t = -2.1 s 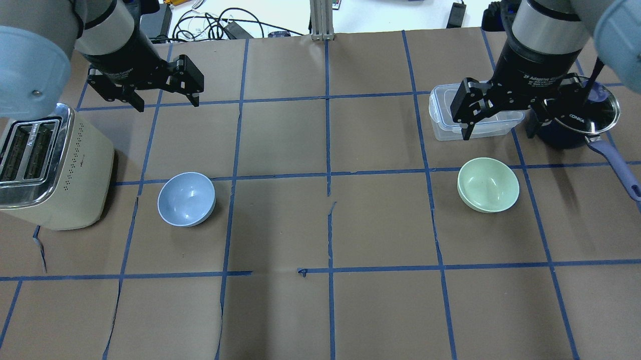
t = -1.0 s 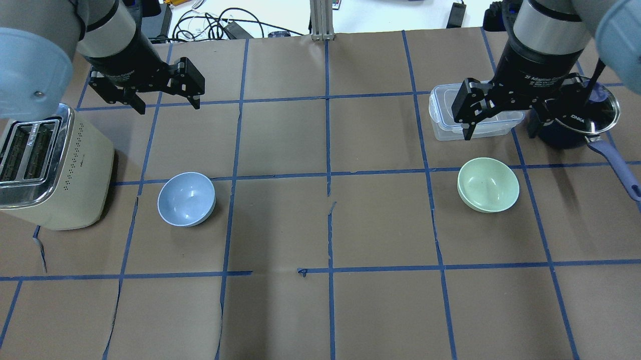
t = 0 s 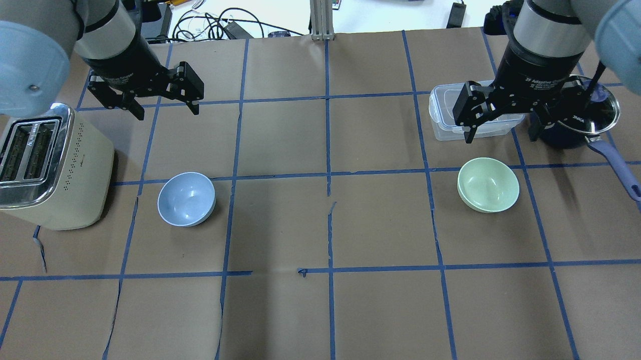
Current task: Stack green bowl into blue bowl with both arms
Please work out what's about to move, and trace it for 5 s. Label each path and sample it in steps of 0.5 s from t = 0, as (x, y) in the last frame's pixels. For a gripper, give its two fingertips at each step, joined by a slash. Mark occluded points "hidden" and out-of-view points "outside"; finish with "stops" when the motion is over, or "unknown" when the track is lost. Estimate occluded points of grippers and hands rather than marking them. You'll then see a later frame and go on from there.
blue bowl: (186, 199) (186, 199) (186, 199) (186, 199) (186, 199) (186, 199) (186, 199) (201, 192) (221, 181) (250, 172) (312, 175)
green bowl: (488, 185) (488, 185) (488, 185) (488, 185) (488, 185) (488, 185) (488, 185) (491, 184) (495, 182) stops
robot's left gripper: (143, 117)/(194, 112) (143, 118)/(194, 113) (144, 119)/(195, 114) (144, 119)/(195, 114) (140, 125)/(190, 122) (124, 157)/(166, 156) (136, 183)/(173, 182) (153, 197)/(179, 197) (171, 196)/(175, 196) (225, 177)/(227, 176) (291, 185)/(292, 185)
robot's right gripper: (469, 139)/(527, 138) (469, 141)/(527, 139) (458, 134)/(509, 133) (453, 150)/(496, 148) (450, 172)/(490, 171) (447, 179)/(485, 178) (446, 182)/(482, 181) (461, 186)/(467, 185) (466, 184)/(468, 184) stops

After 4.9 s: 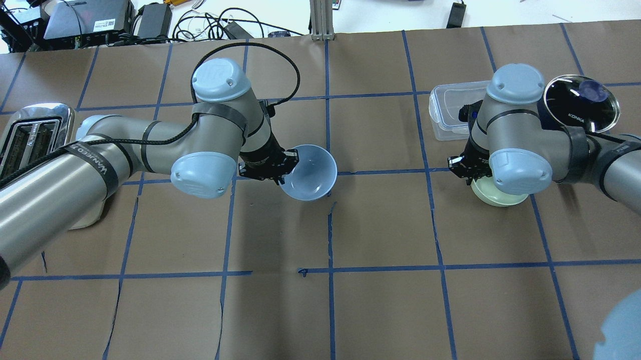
blue bowl: (307, 172) (322, 183) (333, 191) stops
green bowl: (500, 180) (500, 179) (500, 178) (499, 176) (457, 146) (406, 147) (354, 162) (339, 179) (332, 188) stops
robot's left gripper: (279, 180)/(281, 179) (305, 194)/(307, 193) (294, 175)/(309, 172) (211, 120)/(255, 121) (157, 94)/(208, 95) (146, 104)/(196, 99) (147, 111)/(197, 106) stops
robot's right gripper: (468, 182)/(470, 182) (468, 182)/(470, 182) (468, 181)/(470, 181) (465, 169)/(467, 169) (432, 138)/(434, 138) (361, 140)/(363, 140) (322, 161)/(324, 161) (310, 175)/(312, 176) (303, 179)/(315, 182) (298, 147)/(335, 154) (360, 100)/(405, 104)

